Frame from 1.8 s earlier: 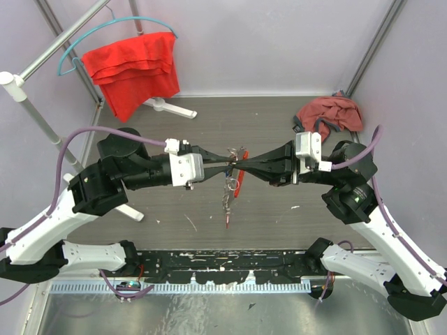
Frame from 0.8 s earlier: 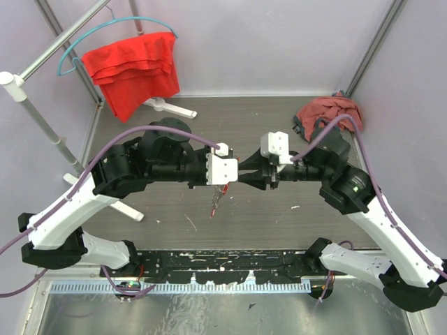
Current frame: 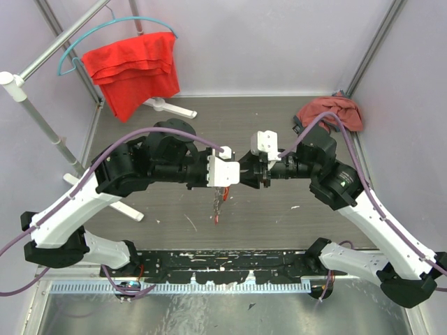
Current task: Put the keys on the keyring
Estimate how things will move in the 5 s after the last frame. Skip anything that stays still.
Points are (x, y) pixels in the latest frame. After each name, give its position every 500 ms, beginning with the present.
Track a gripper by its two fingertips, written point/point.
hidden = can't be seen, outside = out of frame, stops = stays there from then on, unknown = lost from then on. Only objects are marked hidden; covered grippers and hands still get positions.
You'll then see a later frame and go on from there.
metal keyring holder with red handle: (222, 184) (226, 180) (229, 177) (231, 174) (233, 174) (233, 177) (232, 180) (218, 183) stops
key with red tag: (217, 218) (220, 218) (224, 218) (223, 219) (227, 215) (229, 219) (230, 219) (213, 220) (214, 224) (212, 221) (213, 220)
robot's left gripper: (224, 173)/(224, 173) (223, 172)/(223, 172) (210, 155)/(212, 163) (224, 161)/(225, 168) (227, 158)/(228, 166) (234, 163)/(234, 166) (234, 170)/(234, 170) (220, 173)/(220, 173) (217, 177)/(217, 177) stops
robot's right gripper: (227, 178)/(227, 169) (225, 174)/(225, 174) (230, 165)/(230, 165) (233, 162)/(233, 162) (234, 164)/(234, 164) (234, 166)/(234, 166) (237, 172)/(237, 163) (230, 180)/(230, 170) (225, 183)/(225, 173) (221, 180)/(221, 171) (219, 180)/(219, 173)

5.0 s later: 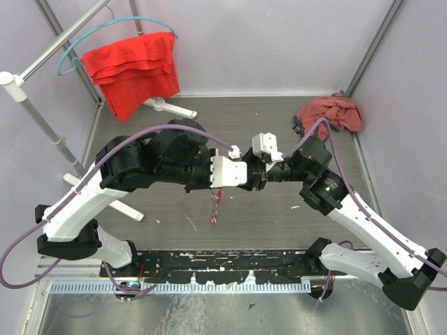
metal keyring holder with red handle: (217, 186) (220, 188) (223, 184) (226, 180) (236, 178) (235, 172) (234, 165) stops
blue-headed key: hidden hidden hidden (221, 176) (224, 173) (226, 166) (228, 159) stops
key with red tag: (213, 220) (212, 223) (217, 221) (222, 218) (235, 219) (226, 213) (222, 208) (230, 205) (229, 205) (232, 206) (232, 209)
robot's left gripper: (217, 177)/(217, 177) (217, 176)/(217, 176) (206, 163)/(207, 170) (225, 167)/(226, 174) (226, 165)/(228, 173) (224, 157)/(227, 166) (218, 149)/(222, 158) (220, 155)/(221, 159) (227, 158)/(229, 163) (229, 154)/(232, 165) (232, 160)/(232, 160)
robot's right gripper: (219, 180)/(219, 174) (219, 176)/(219, 176) (225, 170)/(225, 170) (228, 166)/(228, 166) (233, 163)/(233, 163) (237, 157)/(237, 157) (240, 152)/(240, 152) (237, 142)/(237, 142) (236, 148)/(236, 148) stops

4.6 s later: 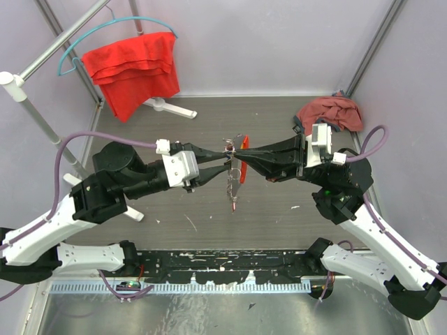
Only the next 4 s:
metal keyring holder with red handle: (237, 165) (236, 166) (235, 168) (234, 168) (234, 169) (241, 152) (236, 171) (233, 178) (230, 182)
blue-headed key: (228, 156) (228, 157) (228, 158) (228, 159) (226, 159) (236, 142) (235, 163) (232, 165) (229, 166)
key with red tag: (234, 206) (232, 210) (230, 215) (231, 213) (230, 212) (232, 193) (221, 195) hidden hidden
robot's left gripper: (231, 156)/(233, 164) (232, 160)/(232, 160) (230, 159)/(230, 159) (229, 159)/(229, 159) (227, 155)/(229, 162) (212, 133)/(218, 143) (188, 115)/(201, 124) (181, 121)/(195, 128) (171, 126)/(186, 131)
robot's right gripper: (235, 151)/(235, 151) (237, 152)/(237, 152) (236, 152)/(236, 152) (236, 152)/(236, 152) (236, 150)/(236, 150) (243, 134)/(243, 134) (239, 157)/(239, 157) (234, 168)/(234, 167) (252, 153)/(267, 151)

